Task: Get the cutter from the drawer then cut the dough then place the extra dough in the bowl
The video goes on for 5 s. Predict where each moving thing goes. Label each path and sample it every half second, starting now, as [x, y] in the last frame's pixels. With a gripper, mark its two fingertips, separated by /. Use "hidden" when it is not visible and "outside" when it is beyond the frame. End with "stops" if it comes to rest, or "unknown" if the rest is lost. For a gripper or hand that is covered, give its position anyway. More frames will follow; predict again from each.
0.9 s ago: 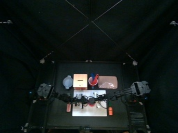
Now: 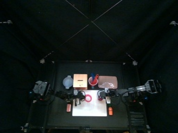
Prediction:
pink dough ring: [88, 98] [87, 98] [87, 98] [87, 98] [87, 98] [87, 99] [87, 97] [79, 80] [68, 79] [69, 81] [69, 82]
left gripper: [85, 97]/[85, 96] [85, 97]/[85, 96] [85, 97]/[85, 95] [86, 98]/[86, 95] [87, 97]/[87, 96] [87, 97]/[87, 96] [86, 95]/[86, 94] [77, 79]/[76, 77] [66, 78]/[65, 77] [68, 80]/[67, 78] [69, 81]/[69, 79]
right gripper: [99, 100]/[99, 96] [97, 101]/[98, 96] [96, 101]/[96, 96] [95, 101]/[96, 96] stops

